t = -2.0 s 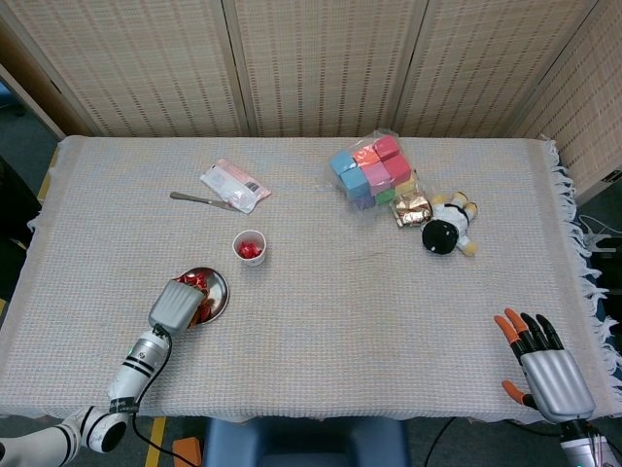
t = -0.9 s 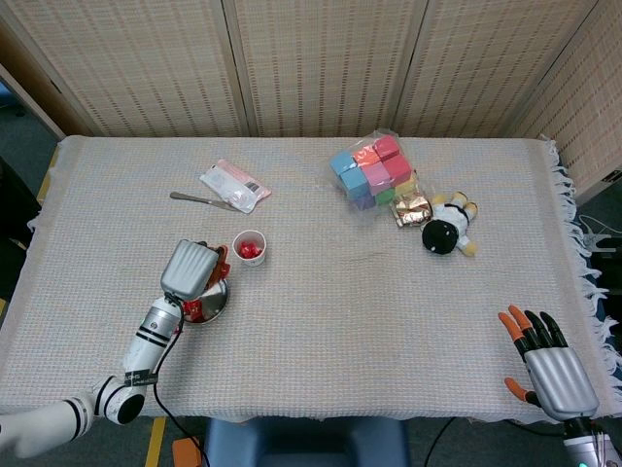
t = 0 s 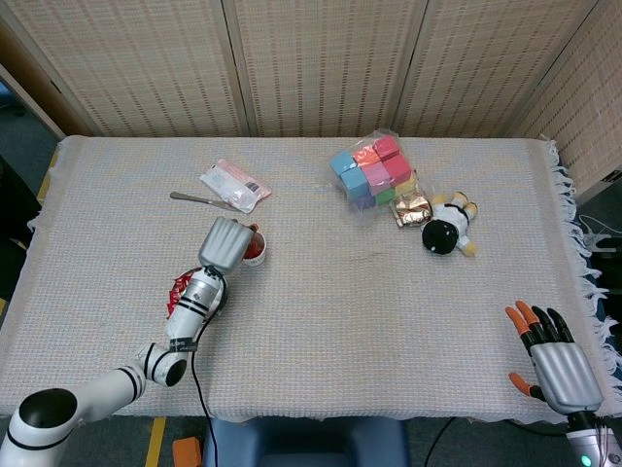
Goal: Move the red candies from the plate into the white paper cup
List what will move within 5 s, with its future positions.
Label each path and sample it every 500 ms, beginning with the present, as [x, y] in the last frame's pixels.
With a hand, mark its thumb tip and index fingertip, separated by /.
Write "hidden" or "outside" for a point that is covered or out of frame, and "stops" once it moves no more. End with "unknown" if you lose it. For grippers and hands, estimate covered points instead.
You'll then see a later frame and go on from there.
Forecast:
red wrapped candy: hidden hidden hidden [175, 325] [175, 325] [176, 326] [182, 326] [186, 326] [190, 325] [197, 328] [200, 333]
left robot hand: [251, 251]/[256, 229] [253, 250]/[259, 229] [233, 265]/[244, 237] [178, 322]/[189, 294] [166, 340]/[172, 303] [172, 333]/[178, 299] [178, 332]/[183, 306] [180, 333]/[183, 314] [185, 334]/[190, 312] [194, 338]/[201, 315] [199, 341]/[204, 322]
right robot hand: [510, 374]/[506, 308] [510, 374]/[506, 308] [508, 376]/[503, 310] [501, 382]/[492, 317] stops

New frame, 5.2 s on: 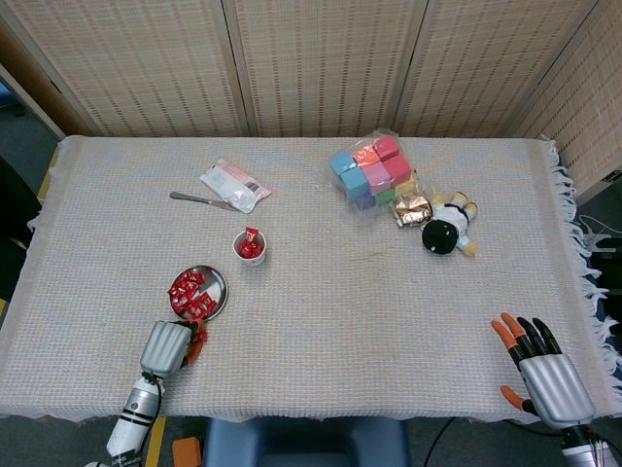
red wrapped candy: [199, 336] [194, 321] hidden [247, 249] stops
left robot hand: [200, 341]/[203, 326] [195, 328]/[199, 311] [227, 277]/[231, 257] [244, 256]/[248, 236] [240, 266]/[248, 244] [230, 285]/[241, 259] [210, 310]/[223, 283] [203, 315]/[215, 289] [200, 312]/[209, 291] [198, 312]/[205, 294] [195, 312]/[201, 292]
right robot hand: [502, 387]/[492, 321] [502, 386]/[492, 321] [504, 381]/[497, 315] [506, 376]/[501, 311] [506, 377]/[500, 311] [505, 380]/[497, 315] [502, 383]/[494, 318] stops

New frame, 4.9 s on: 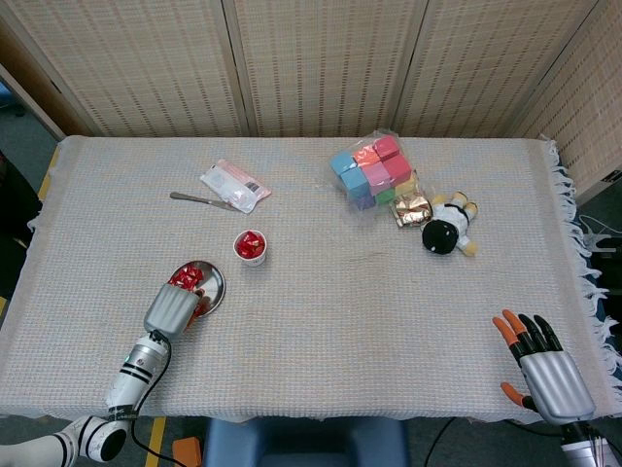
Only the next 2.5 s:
red wrapped candy: [199, 307] [203, 294] [234, 257] [257, 247] stops
left robot hand: [195, 313]/[202, 294] [200, 301]/[206, 279] [234, 262]/[241, 239] [253, 256]/[261, 231] [260, 253]/[272, 225] [247, 256]/[261, 224]

